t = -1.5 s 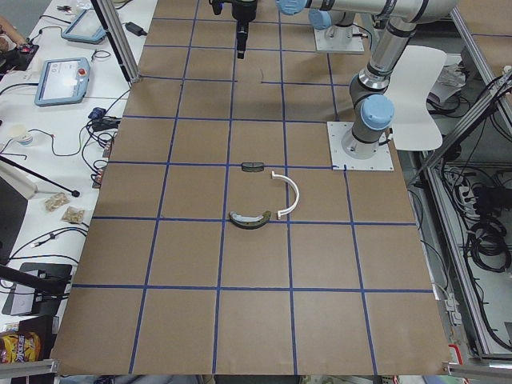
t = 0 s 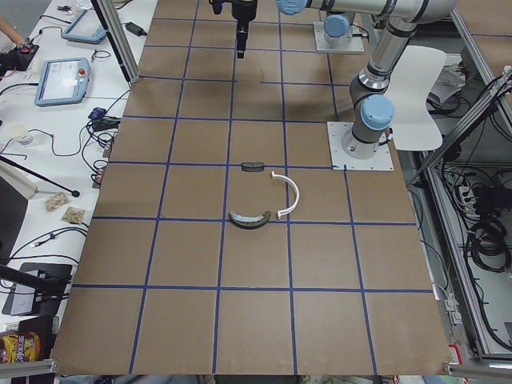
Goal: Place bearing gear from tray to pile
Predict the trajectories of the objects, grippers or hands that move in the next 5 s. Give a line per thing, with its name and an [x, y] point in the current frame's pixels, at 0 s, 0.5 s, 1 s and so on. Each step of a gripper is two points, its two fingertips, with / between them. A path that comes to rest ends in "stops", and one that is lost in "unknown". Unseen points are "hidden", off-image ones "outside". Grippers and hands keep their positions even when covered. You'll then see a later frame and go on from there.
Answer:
robot's left gripper: [240, 59]/[242, 43] [240, 59]/[242, 43] [240, 59]/[242, 43] [240, 59]/[242, 43] [240, 59]/[242, 43] [239, 57]/[241, 41] [236, 54]/[236, 37] [234, 60]/[233, 45] [243, 70]/[243, 57] [249, 84]/[248, 70] [252, 86]/[250, 73]
robot's right gripper: outside [240, 21]/[241, 20] [244, 54]/[244, 53] [250, 80]/[251, 78] [252, 83]/[253, 80] [238, 64]/[243, 54] [233, 14]/[235, 4] outside outside outside outside

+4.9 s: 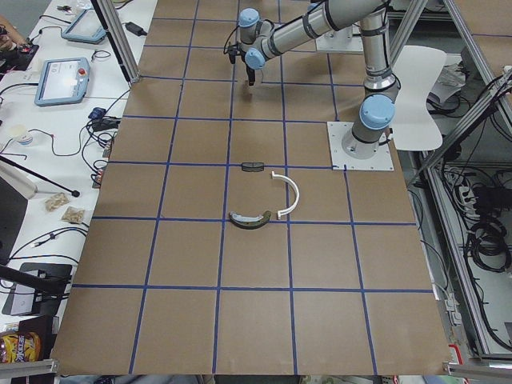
small black bearing gear: [251, 82] [251, 82] [251, 82] [247, 96] [242, 127] [237, 158] [240, 173] [244, 186] stops
small black bearing gear: hidden hidden hidden hidden hidden hidden hidden [241, 63] [246, 78] hidden hidden
robot's left gripper: [252, 85]/[250, 73] [252, 86]/[250, 77] [252, 85]/[251, 82] [244, 85]/[243, 81] [233, 117]/[233, 113] [236, 159]/[237, 154] [239, 180]/[240, 175] [241, 187]/[242, 180] [234, 191]/[237, 172] [223, 172]/[225, 153] [219, 132]/[221, 115]
robot's right gripper: outside outside outside outside outside outside [236, 28]/[238, 25] [242, 63]/[244, 61] [249, 83]/[251, 80] [239, 68]/[245, 60] [237, 20]/[243, 12]

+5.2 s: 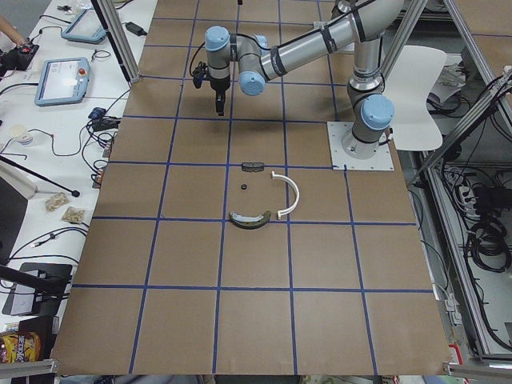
small black bearing gear: hidden [248, 83] [248, 83] [248, 83] [248, 83] [245, 88] [238, 98] [234, 114] [235, 151] [237, 178] [240, 178]
robot's left gripper: [222, 115]/[224, 99] [237, 86]/[237, 72] [246, 82]/[244, 69] [250, 85]/[247, 74] [249, 87]/[247, 78] [249, 85]/[248, 82] [244, 87]/[243, 84] [233, 118]/[233, 114] [237, 163]/[237, 158] [236, 180]/[237, 175] [241, 178]/[241, 173]
robot's right gripper: [242, 5]/outside outside outside stops

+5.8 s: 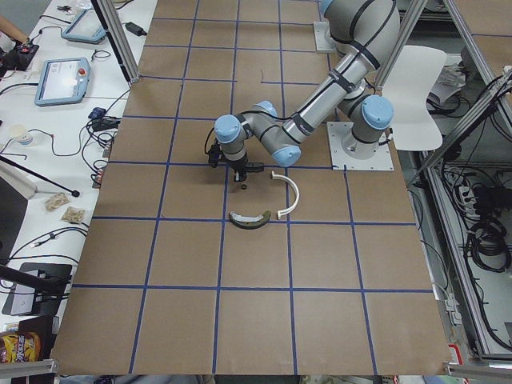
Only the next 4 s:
robot's left gripper: [243, 179]/[244, 174] [244, 181]/[245, 176] [238, 184]/[240, 166] [225, 134]/[228, 117] [229, 65]/[233, 49] [237, 53]/[241, 37] [236, 58]/[237, 41] stops

